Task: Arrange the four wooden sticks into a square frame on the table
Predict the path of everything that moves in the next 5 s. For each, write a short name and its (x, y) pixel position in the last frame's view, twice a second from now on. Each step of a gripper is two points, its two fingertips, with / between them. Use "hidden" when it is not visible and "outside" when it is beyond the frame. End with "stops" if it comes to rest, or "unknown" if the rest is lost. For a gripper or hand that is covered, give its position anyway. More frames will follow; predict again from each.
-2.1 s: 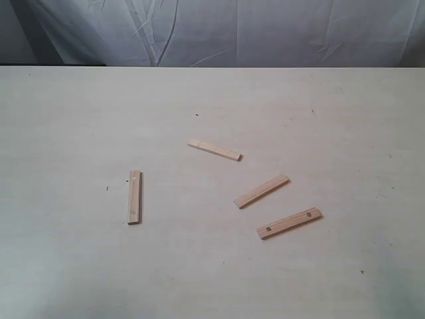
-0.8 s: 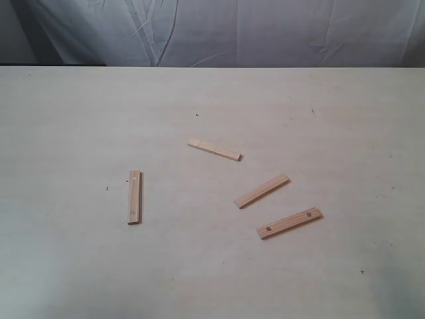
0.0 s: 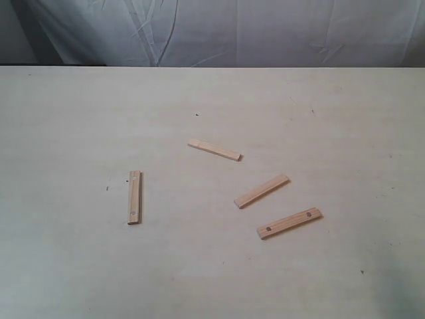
plain wooden stick: (262, 191) (262, 191) (262, 191) (262, 191) (262, 191) (262, 191) (262, 189) (258, 183) (187, 135) (176, 148) (182, 155)
robot's left gripper: outside outside outside (153, 172)/(153, 172) (224, 167)/(224, 167) (261, 173)/(267, 180) (255, 182)/(266, 199) (255, 177)/(262, 187) (183, 122)/(193, 128) (167, 148)/(177, 153) (180, 155)/(189, 160)

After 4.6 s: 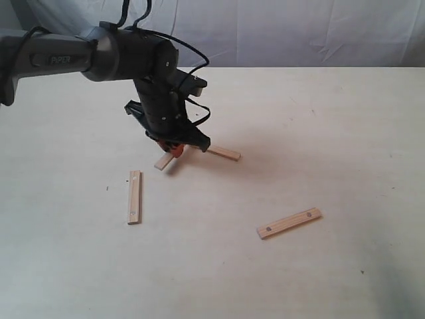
plain wooden stick: (175, 152) (183, 155) (189, 154) stops
wooden stick with two magnets: (290, 223) (290, 223) (290, 223) (290, 223) (290, 223) (290, 223) (290, 223) (290, 223) (290, 224) (285, 210) (276, 184)
robot's left gripper: (169, 148)/(179, 153) (180, 156)/(189, 161) (183, 152)/(193, 157) (183, 137)/(199, 145) (183, 120)/(200, 129) (232, 150)/(248, 164) (259, 176)/(275, 193) (279, 195)/(295, 215) (281, 206)/(300, 232) (283, 207)/(300, 233) (283, 215)/(290, 227)

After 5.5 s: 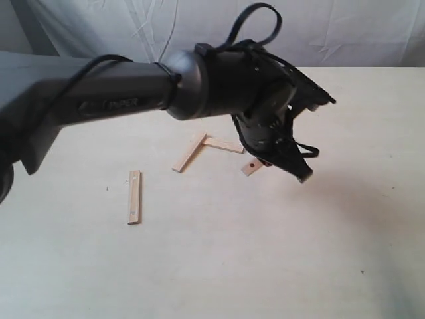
wooden stick with two magnets: (267, 158) (218, 136) (224, 158) stops
wooden stick with two magnets: (135, 197) (135, 197) (135, 197) (135, 197) (135, 197) (135, 197) (135, 197) (135, 197) (140, 169) (147, 134) (194, 145)
robot's left gripper: (266, 154)/(276, 163) (216, 133)/(227, 137) (220, 156)/(231, 159) (212, 153)/(228, 160) (191, 118)/(192, 118) (128, 145)/(128, 145) (116, 177)/(135, 178) (123, 191)/(148, 190) (129, 194)/(142, 194) (149, 128)/(158, 137) (200, 142)/(198, 154)

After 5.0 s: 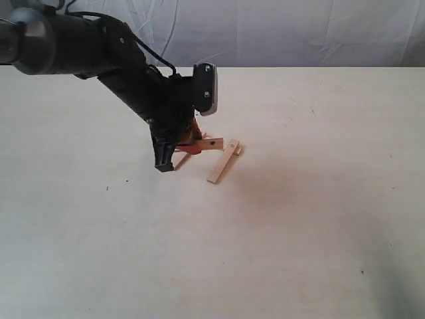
wooden stick with two magnets: (194, 145) (195, 164) stops
robot's left gripper: (200, 142)/(198, 154) (203, 162)/(197, 173) (207, 153)/(198, 170) (205, 131)/(206, 132) (144, 100)/(145, 100) (105, 115)/(106, 115) (50, 89)/(50, 89) outside outside outside outside

